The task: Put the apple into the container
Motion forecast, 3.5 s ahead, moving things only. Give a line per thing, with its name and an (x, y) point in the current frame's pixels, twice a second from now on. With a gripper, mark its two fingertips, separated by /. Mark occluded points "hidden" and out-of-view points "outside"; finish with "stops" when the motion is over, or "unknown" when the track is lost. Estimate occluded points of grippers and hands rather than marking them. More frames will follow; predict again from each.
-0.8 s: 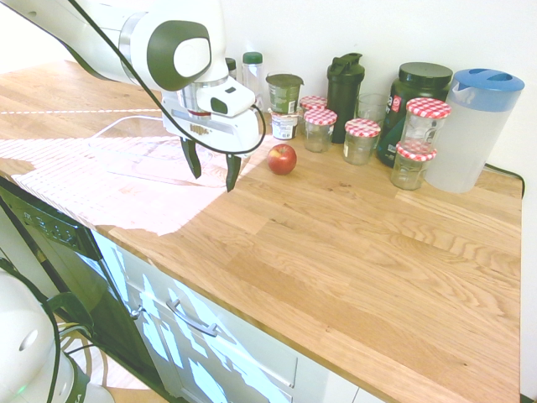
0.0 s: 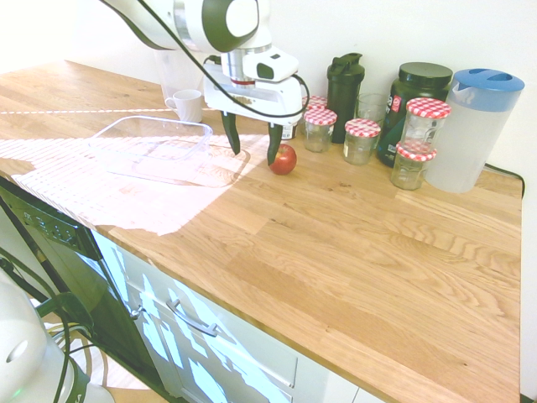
red apple: (282, 160) (282, 160) (281, 159) (276, 153) (271, 132) (237, 136) (203, 140) (175, 144)
gripper: (272, 160)/(240, 150) (297, 159)/(266, 152) (299, 160)/(268, 154) (291, 163)/(264, 157) (287, 125)/(261, 120) (213, 102)/(187, 98) (186, 131)/(160, 127) (192, 147)/(168, 144)

